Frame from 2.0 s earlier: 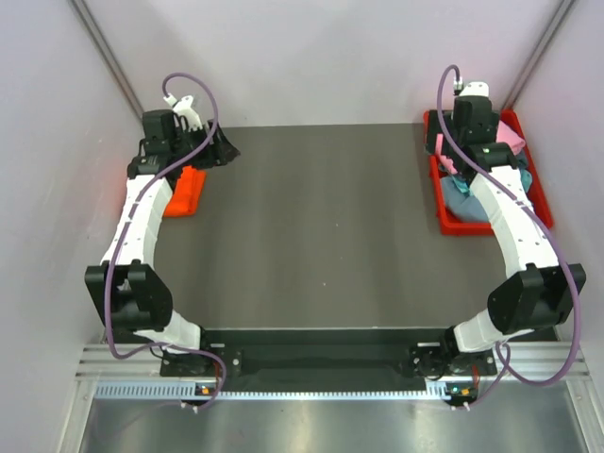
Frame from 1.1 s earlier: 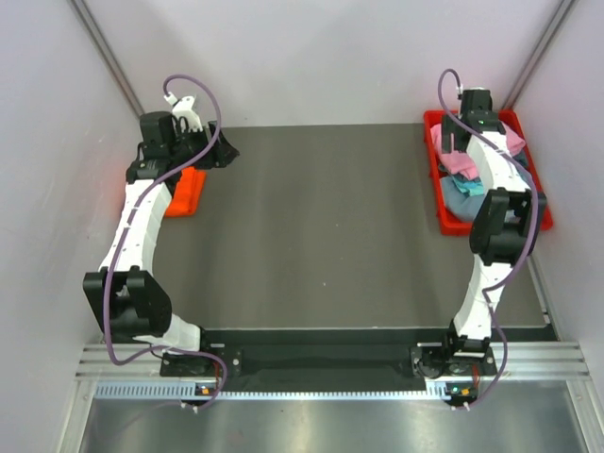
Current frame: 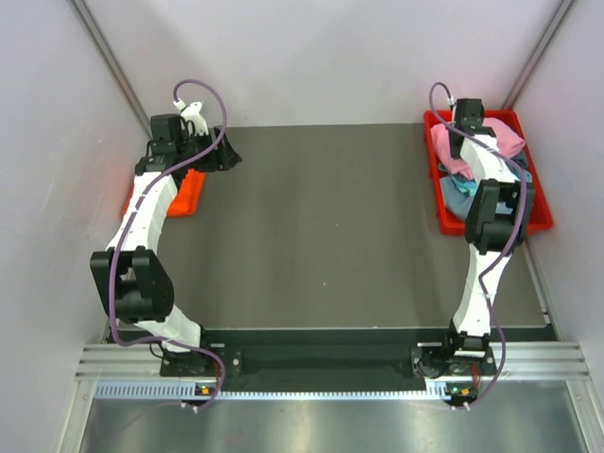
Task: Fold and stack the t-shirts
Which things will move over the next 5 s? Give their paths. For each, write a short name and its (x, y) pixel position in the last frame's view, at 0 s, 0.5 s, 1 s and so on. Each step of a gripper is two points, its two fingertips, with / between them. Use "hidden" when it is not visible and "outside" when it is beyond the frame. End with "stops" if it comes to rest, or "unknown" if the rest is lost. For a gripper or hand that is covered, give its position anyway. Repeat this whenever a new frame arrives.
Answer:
pink t-shirt: (477, 146) (477, 146) (470, 147) (414, 153) (325, 241) (311, 255) (311, 255) (283, 182) (237, 57) (293, 218) (286, 244)
robot's left gripper: (223, 160)/(241, 159) (223, 160)/(241, 159) (225, 160)/(244, 158) (232, 163)/(252, 163) (232, 170)/(252, 169) (247, 229)/(263, 224) (261, 245)/(274, 240) (271, 221)/(271, 221) (258, 96)/(258, 96) (276, 168)/(281, 169) (262, 186)/(277, 186)
robot's right gripper: (464, 156)/(469, 155) (467, 161)/(469, 161) (475, 129)/(475, 129) (409, 48)/(409, 47) (372, 134)/(396, 120) (338, 197)/(350, 182) (330, 208)/(342, 192) (334, 204)/(346, 188) (336, 186)/(351, 168) (345, 183)/(362, 166) (328, 193)/(343, 179)

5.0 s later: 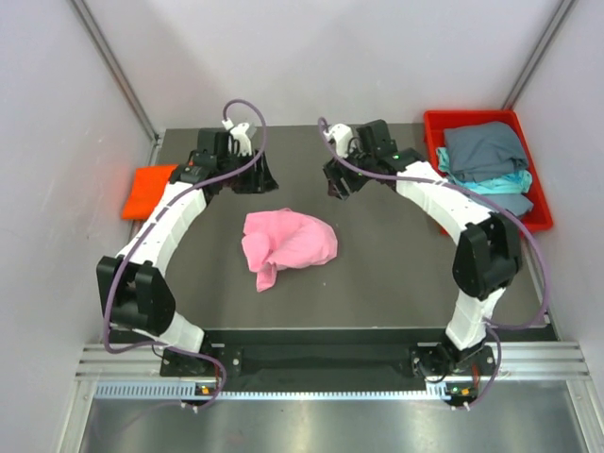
pink t-shirt: (286, 243) (284, 249) (285, 248) (285, 248) (285, 248) (285, 248) (285, 248) (299, 186) (292, 160) (272, 175) (298, 202)
robot's left gripper: (262, 186)/(277, 186) (213, 181)/(231, 174) (212, 178)/(229, 171) (216, 186)/(232, 178) (216, 187)/(231, 179) (211, 187)/(226, 178) (211, 188)/(226, 179) (211, 190)/(226, 180) (211, 190)/(226, 180) (204, 190)/(218, 181) (204, 190)/(218, 181)
robot's right gripper: (328, 193)/(342, 179) (286, 231)/(293, 215) (301, 223)/(301, 223) (294, 175)/(294, 175) (299, 206)/(306, 192) (304, 221)/(309, 211) (303, 222)/(303, 222) (301, 161)/(301, 161) (301, 116)/(301, 116) (281, 129)/(281, 129) (358, 178)/(368, 174)

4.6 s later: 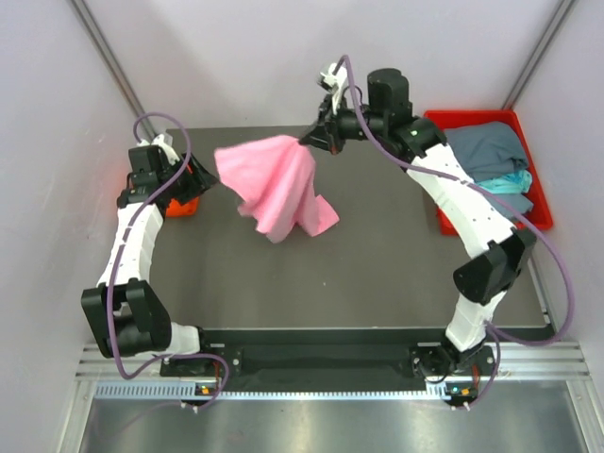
pink t-shirt: (275, 185) (306, 208) (321, 219) (319, 215) (311, 193) (309, 180) (325, 211) (329, 231) (328, 227) (326, 223) (326, 220)
robot's left gripper: (204, 190)/(218, 181) (204, 190)/(218, 181) (209, 198)/(222, 188) (210, 203)/(223, 193) (213, 202)/(226, 192) (260, 195)/(274, 187) (284, 185)/(297, 183) (294, 189)/(294, 189) (273, 150)/(273, 150) (269, 162)/(269, 162) (265, 159)/(265, 159)
robot's right gripper: (300, 140)/(300, 140) (354, 173)/(367, 166) (296, 199)/(304, 187) (310, 201)/(313, 197) (315, 185)/(315, 185) (337, 83)/(337, 82) (345, 116)/(345, 116) (346, 134)/(358, 120) (340, 198)/(352, 191) (331, 196)/(331, 196) (340, 197)/(349, 190)

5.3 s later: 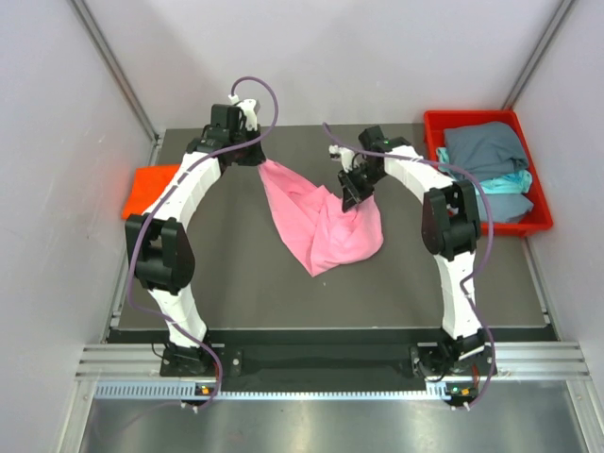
pink t-shirt: (326, 220) (319, 181) (333, 157) (333, 191) (329, 207) (328, 211) (328, 211) (328, 211) (329, 210) stops
robot's left gripper: (264, 159)/(264, 159) (251, 125)/(251, 125) (246, 143)/(246, 143) (255, 196)/(255, 196) (254, 190)/(254, 190) stops
robot's right gripper: (344, 211)/(345, 210) (358, 140)/(359, 140) (382, 143)/(382, 143) (358, 207)/(363, 199) (357, 205)/(363, 198) (372, 238)/(378, 229) (373, 229)/(380, 220) (371, 224)/(378, 218) (371, 224)/(375, 221) (372, 223)/(372, 223) (377, 155)/(377, 155)

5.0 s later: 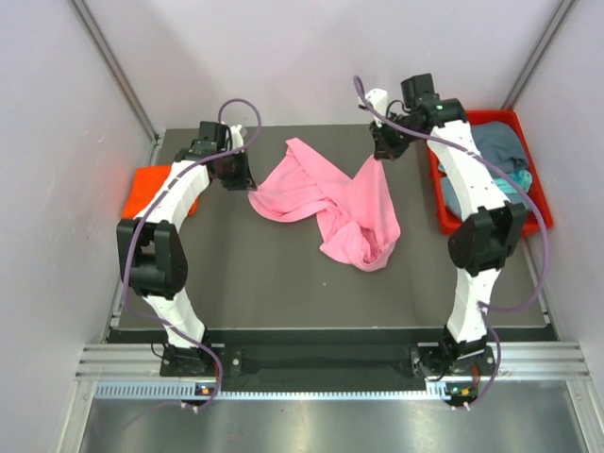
pink t-shirt: (329, 205) (325, 208) (325, 209) (325, 209) (325, 209) (325, 209) (325, 209) (325, 209) (324, 207) (330, 207) (345, 199)
robot's left gripper: (255, 188)/(255, 188) (255, 141)/(269, 139) (277, 163)/(287, 162) (288, 154)/(297, 153) (286, 154)/(294, 153) (281, 153)/(288, 152) (288, 154)/(293, 153) (288, 153)/(288, 153) (281, 136)/(281, 136) (266, 112)/(266, 112) (241, 106)/(246, 106)
robot's right gripper: (376, 158)/(376, 158) (386, 167)/(386, 167) (388, 172)/(388, 172) (392, 177)/(392, 177) (394, 179)/(394, 179) (394, 179)/(394, 179) (392, 181)/(393, 181) (392, 181)/(392, 181) (391, 177)/(391, 177) (400, 152)/(400, 152) (423, 126)/(424, 125)

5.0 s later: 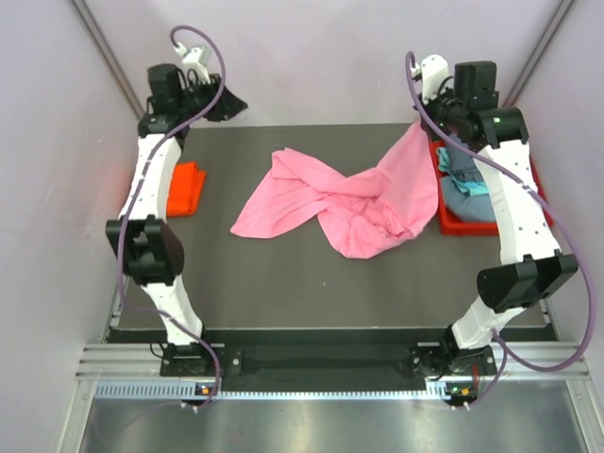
pink t-shirt: (345, 199) (342, 203) (342, 204) (342, 204) (342, 204) (342, 204) (342, 204) (341, 199) (334, 173) (338, 147) (368, 156)
robot's left gripper: (241, 106)/(246, 106) (253, 151)/(260, 149) (272, 152)/(279, 151) (280, 155)/(287, 155) (271, 149)/(278, 148) (272, 151)/(279, 151) (276, 152)/(277, 152) (267, 146)/(267, 146) (239, 92)/(239, 92) (201, 60)/(201, 60) (174, 81)/(174, 81)
robot's right gripper: (423, 126)/(424, 126) (415, 140)/(415, 139) (413, 145)/(413, 145) (416, 146)/(416, 146) (415, 147)/(415, 147) (414, 148)/(414, 148) (414, 149)/(414, 149) (416, 141)/(416, 140) (443, 93)/(443, 93) (512, 45)/(512, 45) (528, 105)/(528, 105)

